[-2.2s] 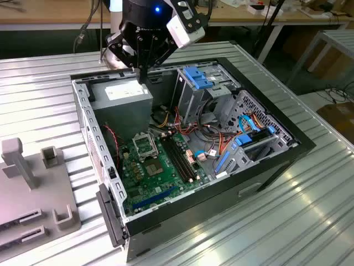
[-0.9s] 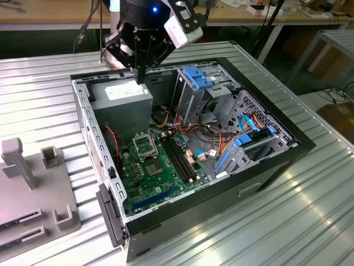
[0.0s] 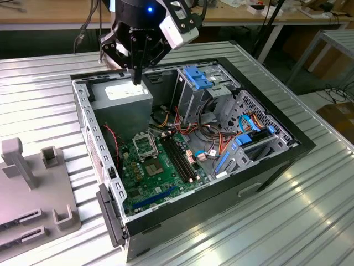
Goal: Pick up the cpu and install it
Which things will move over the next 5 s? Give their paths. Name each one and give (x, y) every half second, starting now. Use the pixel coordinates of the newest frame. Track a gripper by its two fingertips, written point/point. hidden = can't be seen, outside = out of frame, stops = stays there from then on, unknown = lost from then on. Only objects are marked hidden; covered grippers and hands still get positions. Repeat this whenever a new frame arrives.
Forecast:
gripper: (136, 82)/(136, 82) (134, 82)/(133, 82) (131, 82)/(131, 82) (129, 83)/(128, 83) (126, 83)/(126, 83) (124, 84)/(124, 84) (122, 84)/(122, 84) (120, 84)/(120, 84) (118, 85)/(117, 85) (115, 85)/(115, 85) (113, 85)/(113, 85)

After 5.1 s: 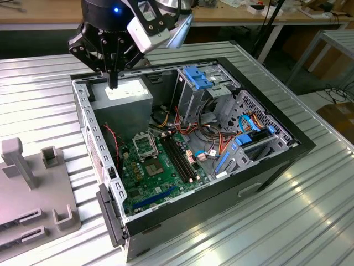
gripper: (113, 85)/(113, 85) (110, 86)/(110, 86) (108, 86)/(108, 86) (106, 87)/(106, 87) (104, 87)/(103, 87) (103, 87)/(103, 87) (99, 88)/(98, 88) (94, 88)/(94, 89) (91, 89)/(91, 89) (89, 90)/(88, 90) (86, 90)/(85, 90)

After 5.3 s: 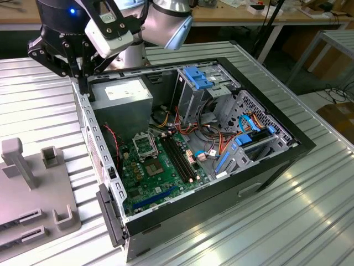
gripper: (83, 91)/(83, 91) (80, 91)/(80, 91) (77, 92)/(77, 92) (74, 92)/(73, 92) (70, 93)/(69, 93) (65, 94)/(65, 94) (62, 95)/(61, 95) (58, 95)/(57, 95) (54, 96)/(53, 96) (47, 97)/(47, 97) (43, 98)/(43, 98)

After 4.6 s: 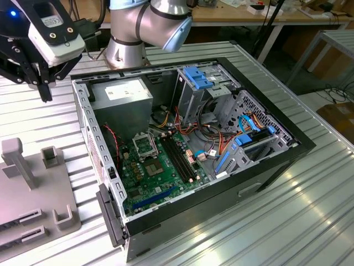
gripper: (46, 97)/(46, 97) (42, 98)/(42, 98) (38, 99)/(37, 99) (33, 100)/(32, 100) (28, 101)/(28, 101) (23, 101)/(23, 102) (18, 102)/(17, 103) (13, 103)/(12, 103) (8, 104)/(8, 104) stops

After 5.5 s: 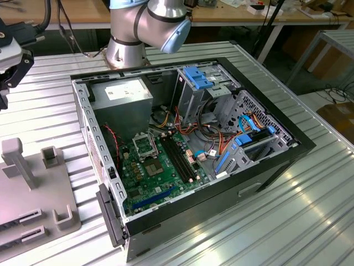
gripper: (2, 105)/(1, 105) outside outside outside outside outside outside outside outside outside outside

